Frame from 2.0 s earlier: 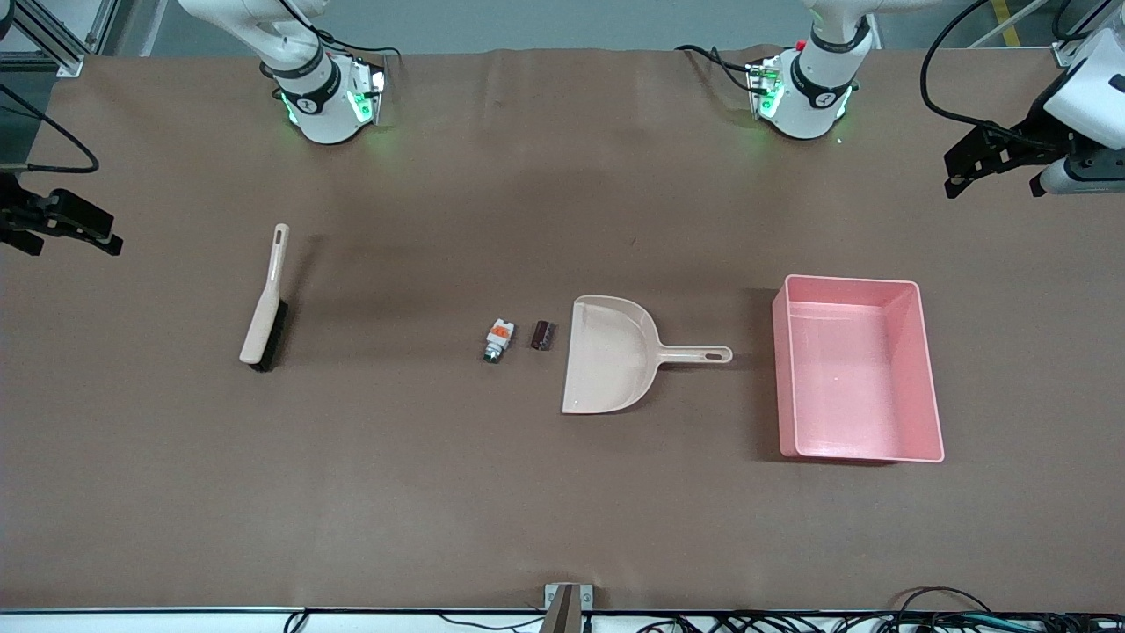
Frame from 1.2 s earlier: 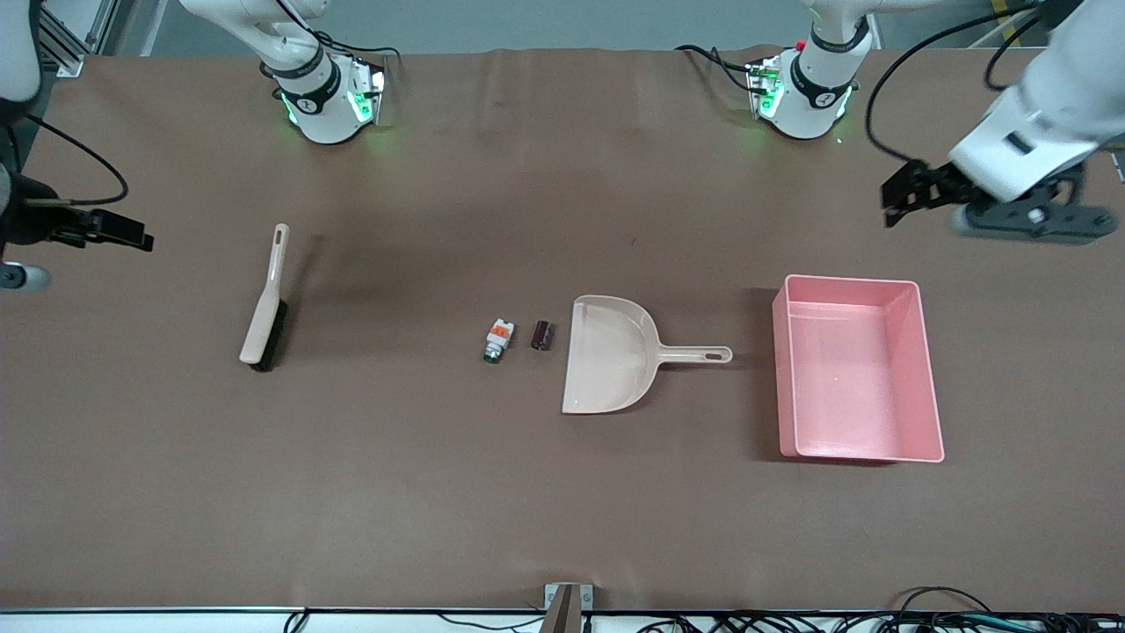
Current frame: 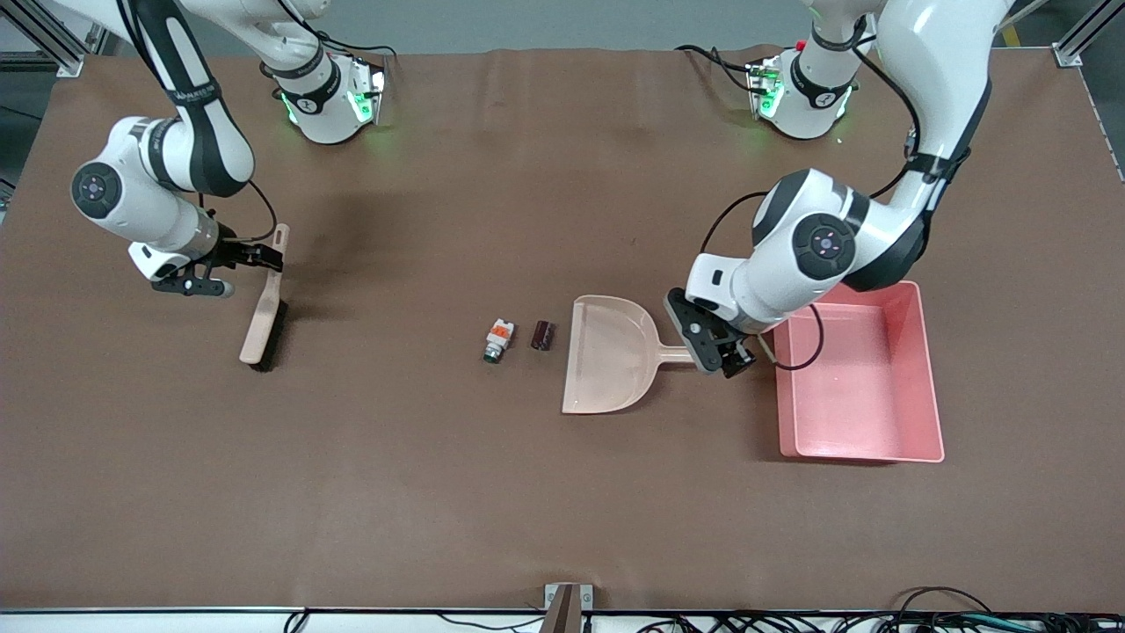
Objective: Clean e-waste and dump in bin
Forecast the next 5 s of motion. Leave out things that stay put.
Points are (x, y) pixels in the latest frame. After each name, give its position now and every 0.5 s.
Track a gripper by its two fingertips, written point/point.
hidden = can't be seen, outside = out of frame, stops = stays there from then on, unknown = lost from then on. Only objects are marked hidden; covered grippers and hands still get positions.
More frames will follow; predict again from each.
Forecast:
beige hand brush: (267, 304) (267, 304) (267, 304) (270, 303) (272, 302) (276, 305) (327, 316) (379, 327) (437, 318) (479, 314) (511, 317)
white and orange push-button switch: (499, 339) (499, 339) (499, 339) (499, 339) (499, 339) (499, 339) (499, 339) (499, 339) (499, 339) (512, 341) (530, 344)
robot's left gripper: (686, 319)/(712, 364) (684, 329)/(695, 372) (674, 332)/(680, 371) (669, 340)/(671, 371) (667, 345)/(668, 374) (666, 351)/(667, 370) stops
robot's right gripper: (234, 264)/(277, 267) (244, 271)/(281, 273) (260, 273)/(289, 276) (270, 272)/(289, 274) (274, 273)/(286, 274) (274, 273)/(286, 274) (322, 283)/(335, 285) (384, 297)/(396, 298) (440, 286)/(452, 287) (479, 282)/(491, 283) (515, 287)/(527, 289)

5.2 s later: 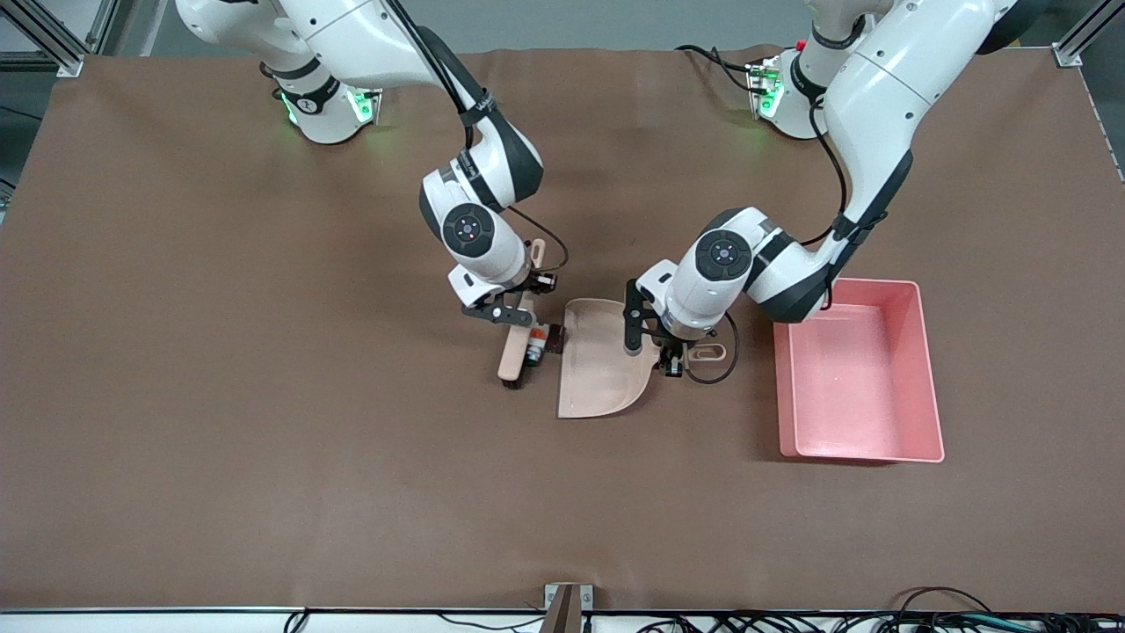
beige hand brush: (522, 318) (558, 315) (568, 315) (574, 302) (579, 285) (535, 288) (410, 315) (324, 309) (275, 307) (262, 313) (272, 314)
beige dustpan: (619, 357) (619, 357) (619, 357) (619, 357) (617, 359) (620, 366) (650, 382) (730, 395) (851, 391) (931, 382) (953, 379)
white and orange push-button switch: (536, 345) (572, 343) (578, 343) (578, 343) (578, 345) (578, 350) (612, 363) (695, 371) (816, 364) (897, 356) (913, 353)
dark brown capacitor: (556, 338) (606, 349) (634, 357) (635, 357) (635, 357) (637, 363) (669, 378) (750, 391) (870, 387) (949, 379) (942, 375)
robot's left gripper: (659, 350)/(659, 367) (660, 351)/(660, 367) (659, 351)/(660, 367) (660, 351)/(660, 367) (659, 352)/(660, 368) (662, 357)/(664, 373) (690, 371)/(693, 389) (780, 386)/(786, 405) (915, 381)/(921, 401) (1004, 368)/(1011, 387) (1020, 370)/(1025, 389)
robot's right gripper: (527, 287)/(539, 289) (565, 284)/(577, 286) (577, 281)/(588, 284) (586, 272)/(597, 277) (595, 254)/(606, 260) (546, 253)/(559, 257) (407, 282)/(421, 284) (318, 277)/(331, 278) (266, 271)/(279, 272) (272, 285)/(284, 286) (269, 287)/(284, 288)

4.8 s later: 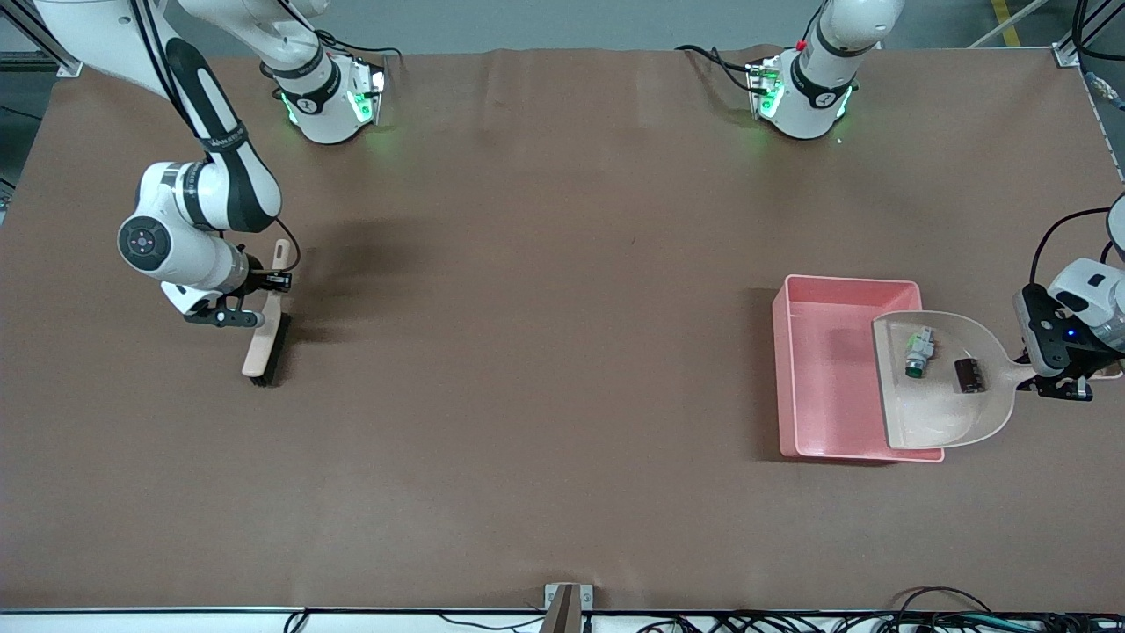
beige dustpan: (953, 378) (953, 380) (956, 389) (959, 398) (911, 403) (835, 405) (749, 399) (659, 386) (631, 360) stops
white and orange push-button switch: (919, 353) (905, 352) (869, 359) (834, 367) hidden hidden hidden (798, 355) stops
dark brown capacitor: (969, 375) (916, 376) hidden hidden hidden hidden hidden hidden hidden hidden hidden
robot's left gripper: (1017, 369)/(1023, 388) (1018, 372)/(1023, 391) (1018, 383)/(1021, 402) (1023, 390)/(1023, 410) (1023, 410)/(1022, 431) (915, 402)/(919, 423) (783, 381)/(788, 401) (706, 374)/(709, 392) (673, 354)/(674, 371) (672, 346)/(672, 362) (671, 343)/(671, 359)
robot's right gripper: (271, 287)/(283, 287) (261, 288)/(286, 290) (239, 297)/(284, 301) (157, 291)/(212, 297) (0, 274)/(76, 284) outside/(73, 280) outside/(52, 275) outside/(63, 270) (1, 268)/(75, 270) (3, 268)/(78, 270) (12, 269)/(87, 270)

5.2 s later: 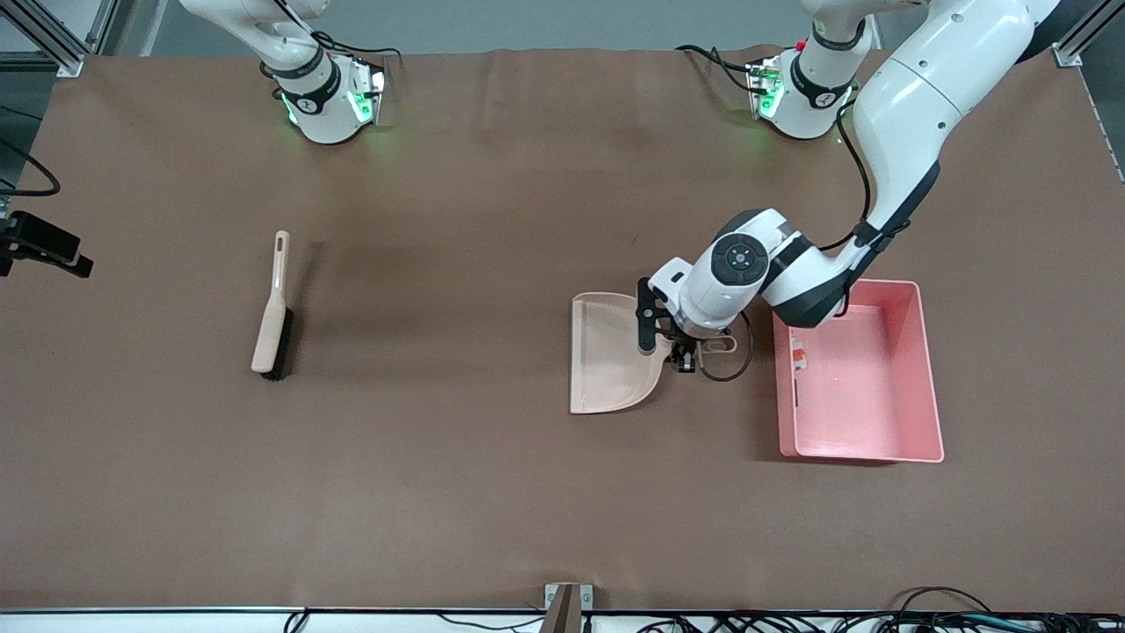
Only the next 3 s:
robot's left gripper: (670, 343)/(671, 359) (670, 337)/(674, 364) (704, 337)/(734, 382) (796, 322)/(853, 358) (886, 275)/(963, 291) (929, 233)/(1006, 237) (926, 222)/(1000, 224)

